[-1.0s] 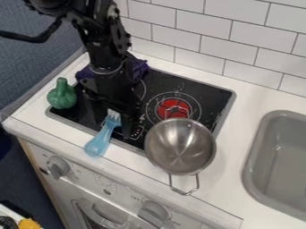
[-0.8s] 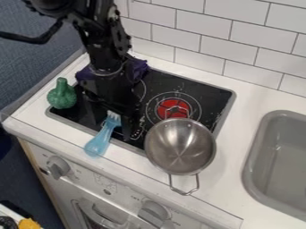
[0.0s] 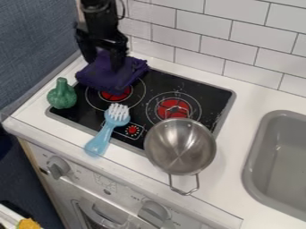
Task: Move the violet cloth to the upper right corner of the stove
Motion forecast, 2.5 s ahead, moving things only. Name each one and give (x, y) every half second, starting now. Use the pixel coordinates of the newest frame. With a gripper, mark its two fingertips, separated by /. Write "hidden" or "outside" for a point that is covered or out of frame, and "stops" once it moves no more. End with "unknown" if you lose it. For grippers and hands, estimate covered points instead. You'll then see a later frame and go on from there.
violet cloth: (112, 73) (112, 73) (113, 76) (139, 83) (187, 90) (213, 96)
black robot gripper: (90, 63)/(116, 72) (93, 65)/(117, 74) (96, 70)/(120, 80) (123, 78)/(149, 87) (170, 84)/(199, 94) (197, 91)/(228, 102)

